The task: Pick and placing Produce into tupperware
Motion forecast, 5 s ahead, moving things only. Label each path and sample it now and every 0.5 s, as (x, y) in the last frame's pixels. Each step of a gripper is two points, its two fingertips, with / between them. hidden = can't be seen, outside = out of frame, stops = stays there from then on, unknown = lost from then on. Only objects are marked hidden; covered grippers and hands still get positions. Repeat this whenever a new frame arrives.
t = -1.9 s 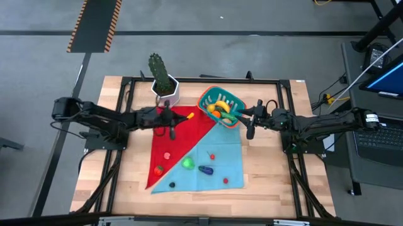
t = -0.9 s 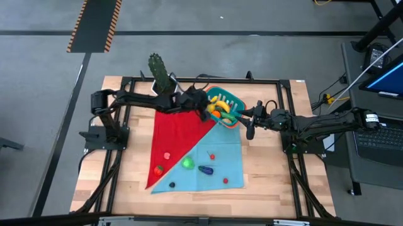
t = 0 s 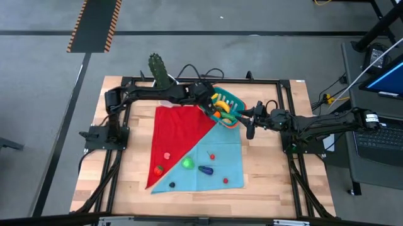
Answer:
small yellow toy produce piece: (214, 97) (216, 101) (215, 102) stops
robot's left gripper: (211, 100)/(211, 100) (211, 104)/(211, 104) (210, 104)/(211, 105) (216, 100)/(217, 103) (213, 105)/(214, 107) (196, 120)/(196, 121) (180, 130)/(180, 132) (175, 135)/(175, 136) (175, 135)/(175, 136) (174, 141)/(174, 142) (173, 142)/(173, 144)
robot's right gripper: (235, 117)/(237, 112) (235, 117)/(237, 112) (235, 117)/(237, 112) (235, 117)/(237, 112) (235, 120)/(236, 115) (234, 124)/(235, 119) (233, 130)/(233, 123) (236, 143)/(235, 133) (229, 161)/(228, 152) (226, 176)/(225, 167) (226, 182)/(226, 174)

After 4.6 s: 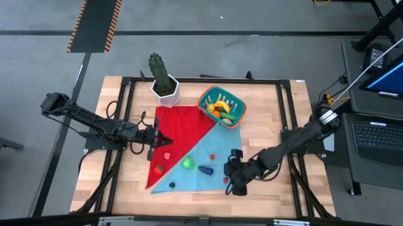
robot's right gripper: (226, 178)/(226, 170) (226, 183)/(226, 175) (227, 184)/(227, 176) (226, 185)/(226, 177) (226, 185)/(226, 177) (225, 186)/(226, 178) (225, 185)/(226, 178) (225, 184)/(226, 180) (225, 183)/(225, 180) (227, 170)/(228, 167) (229, 160)/(229, 158)

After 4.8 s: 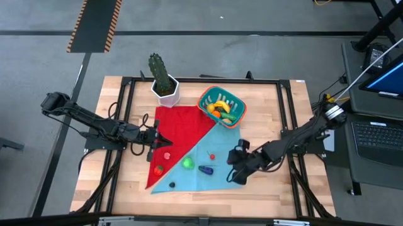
red toy raspberry: hidden (227, 153) (215, 150) (212, 148) (212, 148) (212, 148) (212, 148) hidden hidden hidden hidden
robot's right gripper: (229, 163)/(230, 160) (228, 154)/(229, 152) (233, 146)/(233, 145) (228, 147)/(228, 145) (224, 145)/(225, 137) (217, 146)/(217, 139) (214, 151)/(214, 144) stops

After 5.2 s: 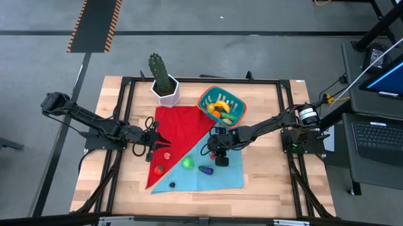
red toy raspberry: hidden hidden hidden hidden hidden hidden hidden hidden (219, 135) (228, 131) (230, 122)
robot's right gripper: (213, 152)/(213, 147) (213, 152)/(213, 147) (213, 152)/(213, 147) (213, 152)/(213, 149) (212, 149)/(212, 145) (211, 146)/(211, 143) (211, 145)/(211, 142) (212, 144)/(212, 140) (218, 138)/(219, 134) (227, 133)/(227, 130) (231, 125)/(231, 122)

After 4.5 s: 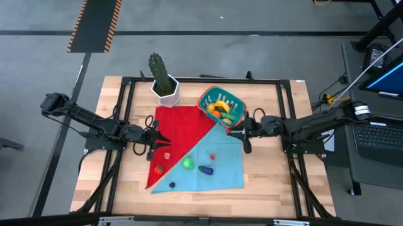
red toy raspberry: (228, 131) (230, 122) (231, 112) (233, 105) (233, 104) (231, 109) hidden hidden hidden hidden hidden
robot's left gripper: (172, 142)/(171, 144) (173, 137)/(173, 138) (173, 133)/(173, 133) (173, 129)/(173, 131) stops
robot's right gripper: (227, 133)/(227, 130) (231, 125)/(231, 122) (232, 112)/(233, 109) (231, 107)/(232, 104) (233, 106)/(234, 103) (230, 113)/(231, 110) (225, 112)/(226, 109) (224, 114)/(225, 111) (223, 115)/(225, 108) (221, 110)/(224, 103) (221, 125)/(223, 117)

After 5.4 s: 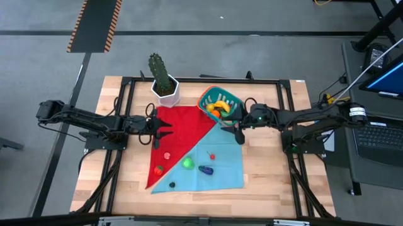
robot's left gripper: (173, 126)/(173, 132) (173, 137)/(172, 145) (170, 144)/(170, 152) (167, 153)/(168, 161) (166, 153)/(166, 161) (167, 150)/(168, 158) (167, 152)/(167, 159) (167, 153)/(167, 161) stops
robot's right gripper: (221, 129)/(222, 121) (221, 132)/(221, 124) (221, 134)/(222, 126) (223, 135)/(223, 127) (222, 136)/(222, 128) (219, 137)/(219, 129) stops

